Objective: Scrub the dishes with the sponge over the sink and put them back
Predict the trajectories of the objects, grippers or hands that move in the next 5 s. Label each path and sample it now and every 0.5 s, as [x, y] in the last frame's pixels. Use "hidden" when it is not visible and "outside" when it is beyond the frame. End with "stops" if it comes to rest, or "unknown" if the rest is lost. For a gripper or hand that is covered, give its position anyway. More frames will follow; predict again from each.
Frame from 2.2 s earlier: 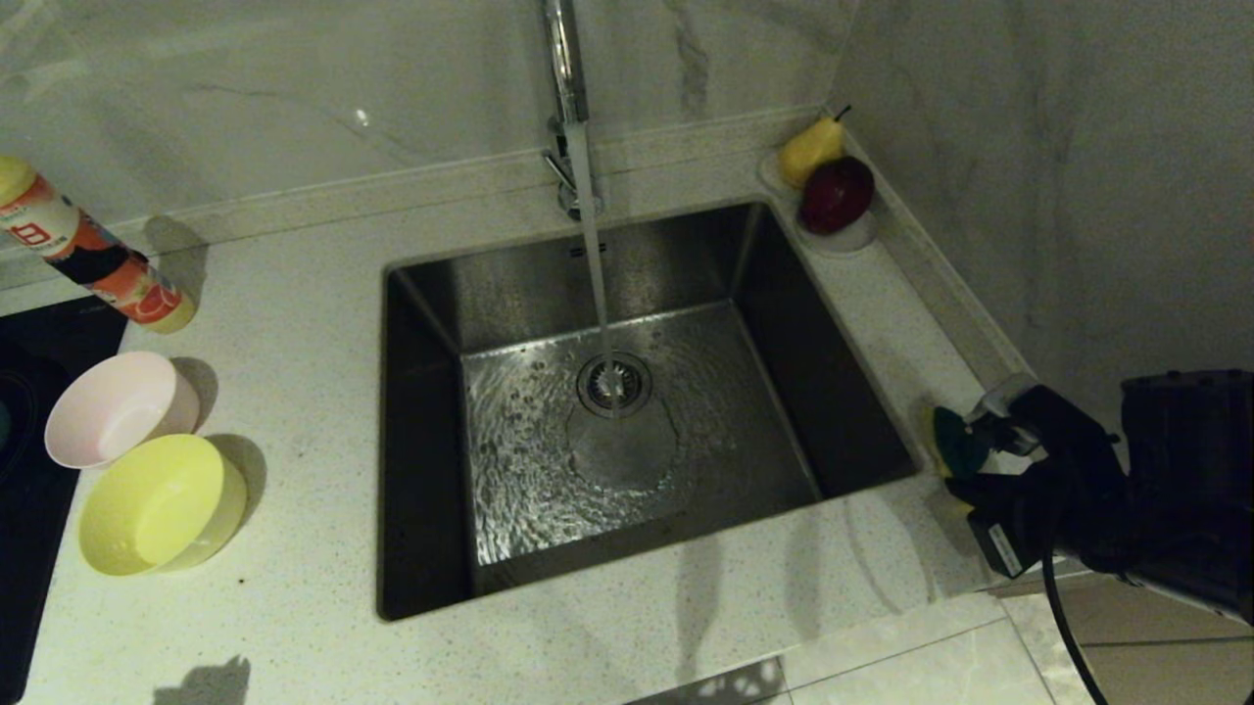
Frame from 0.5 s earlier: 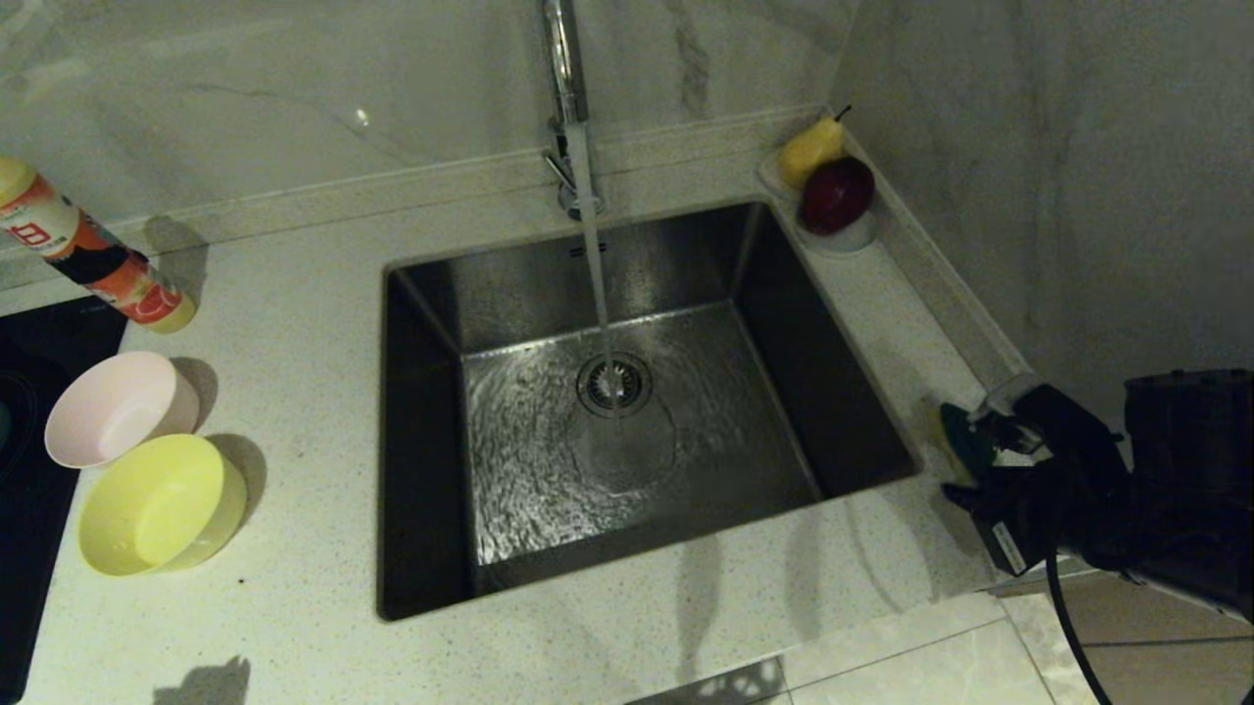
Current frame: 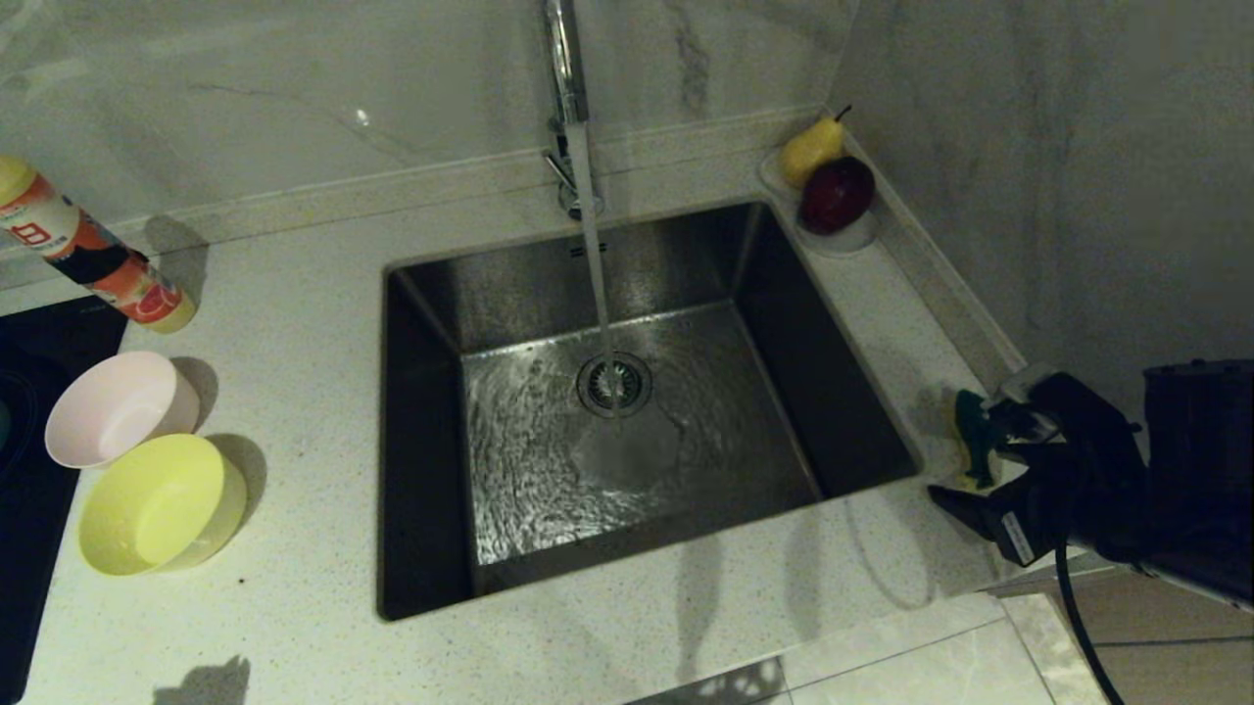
robot's right gripper: [979, 443] [972, 447] [974, 436] [988, 425] [1111, 480] outside outside outside stops

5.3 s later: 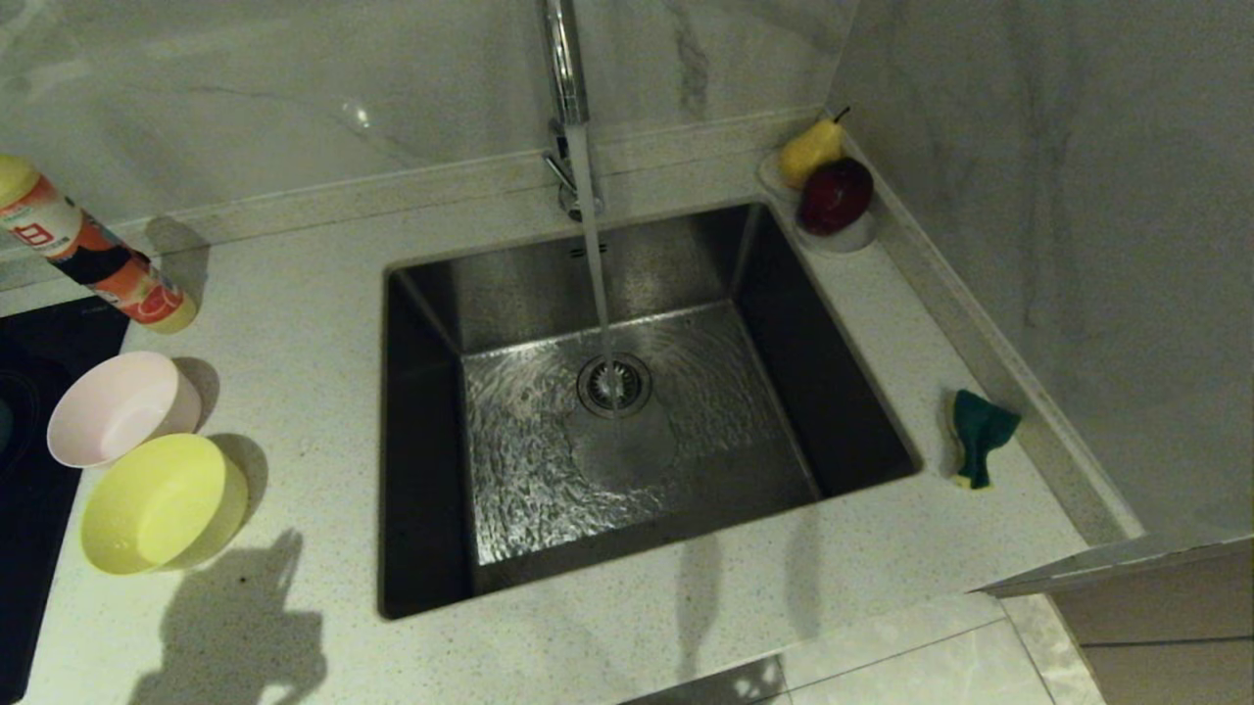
robot's left gripper: outside outside [291, 149] [427, 171] [483, 194] [516, 200] [530, 169] [540, 157] [538, 164] [504, 167] [486, 160]

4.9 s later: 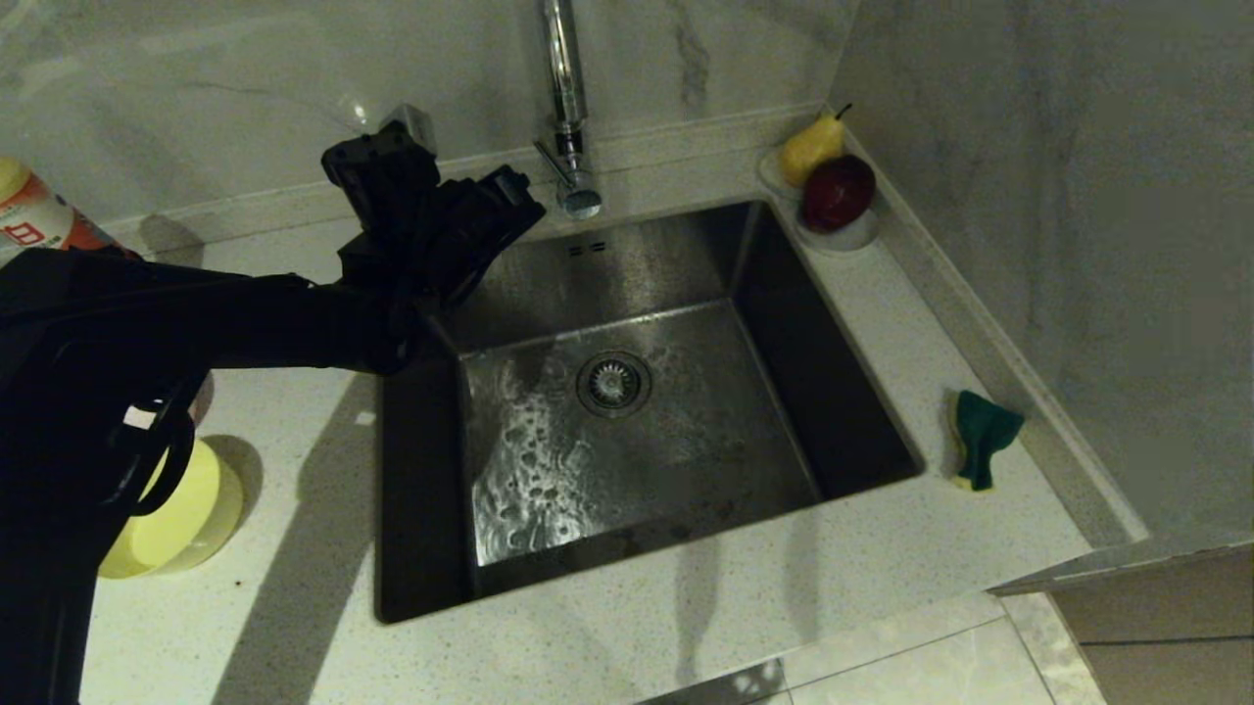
robot's left gripper: [489, 168] [458, 108] outside outside outside outside outside outside outside outside [14, 264]

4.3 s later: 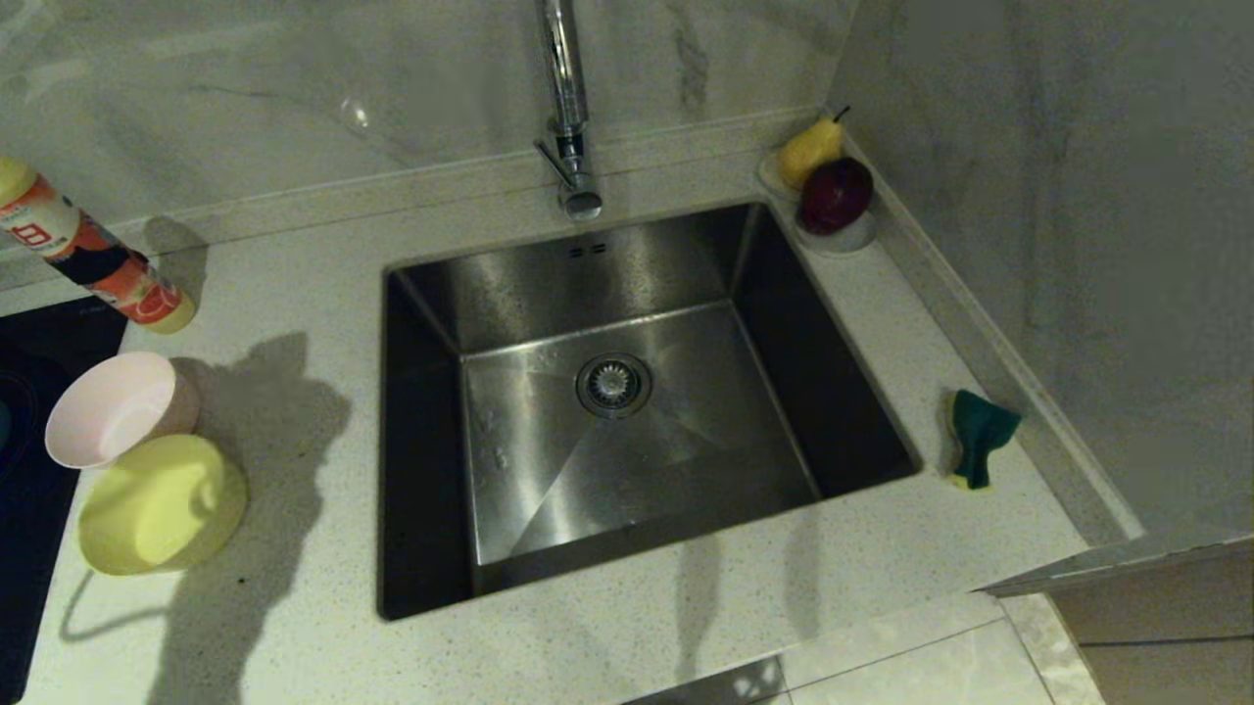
pink bowl: [122, 409] [122, 409] [122, 409] [115, 412] [106, 416] stops
robot's left gripper: outside outside outside outside [5, 387] [0, 405] [2, 400] outside outside [3, 439] [17, 441]

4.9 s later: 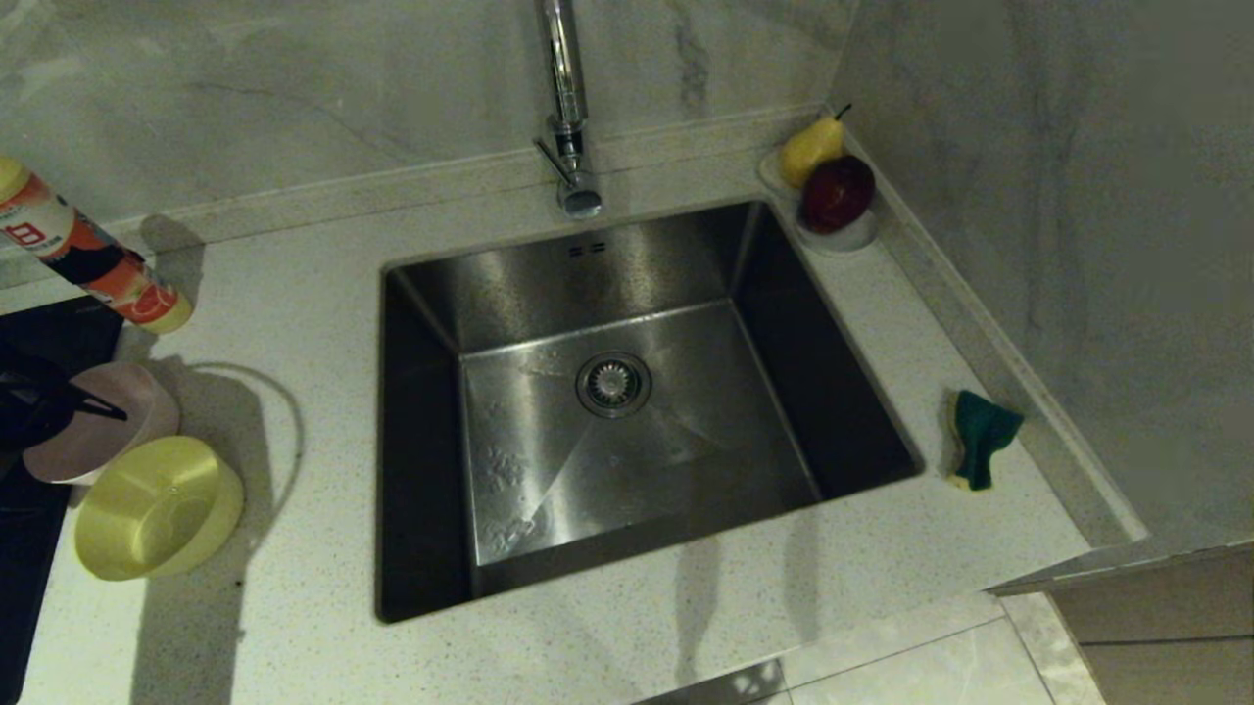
pink bowl: [100, 423] [100, 423] [100, 416] [79, 381] [50, 364] [51, 381] [67, 432] [81, 474] [88, 501] [97, 507] [102, 501]
yellow bowl: [163, 505] [163, 505] [163, 505] [163, 505] [163, 505] [163, 505] [163, 505] [163, 505] [153, 507] [141, 513] [137, 517]
robot's left gripper: [17, 442] [16, 433] [16, 432] outside outside outside outside outside outside outside outside

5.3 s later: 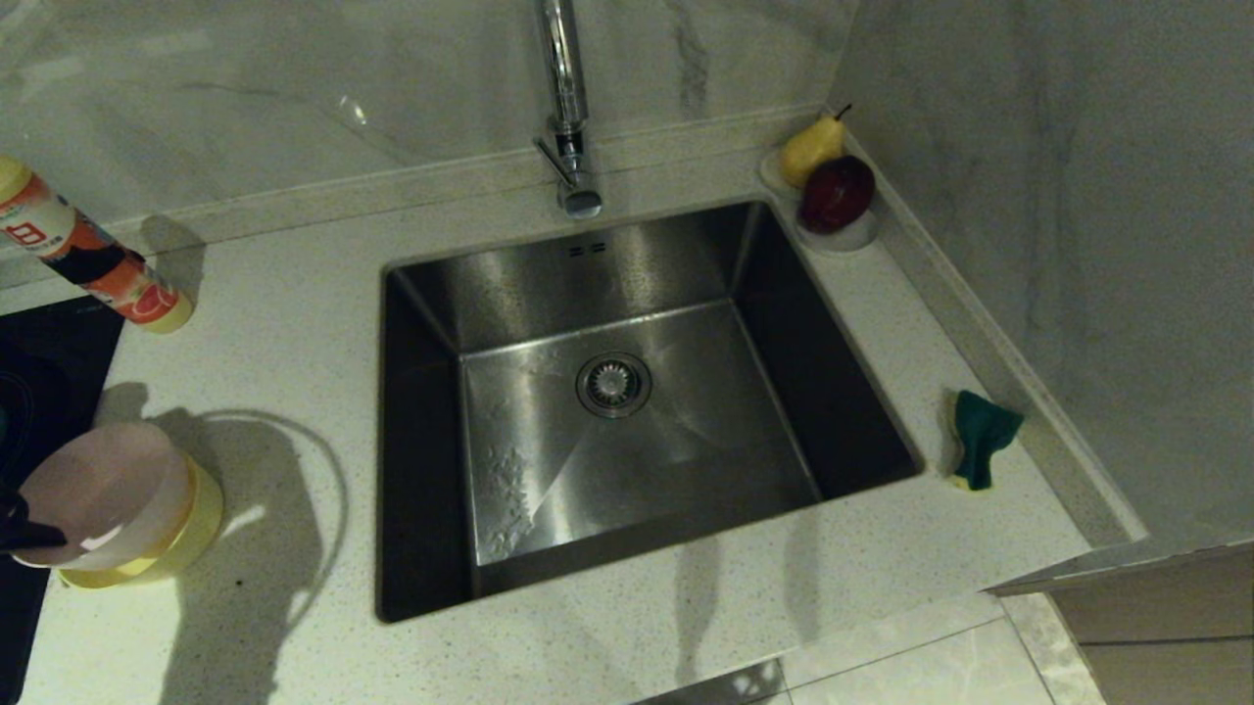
pink bowl: [102, 497] [111, 504] [120, 511] stops

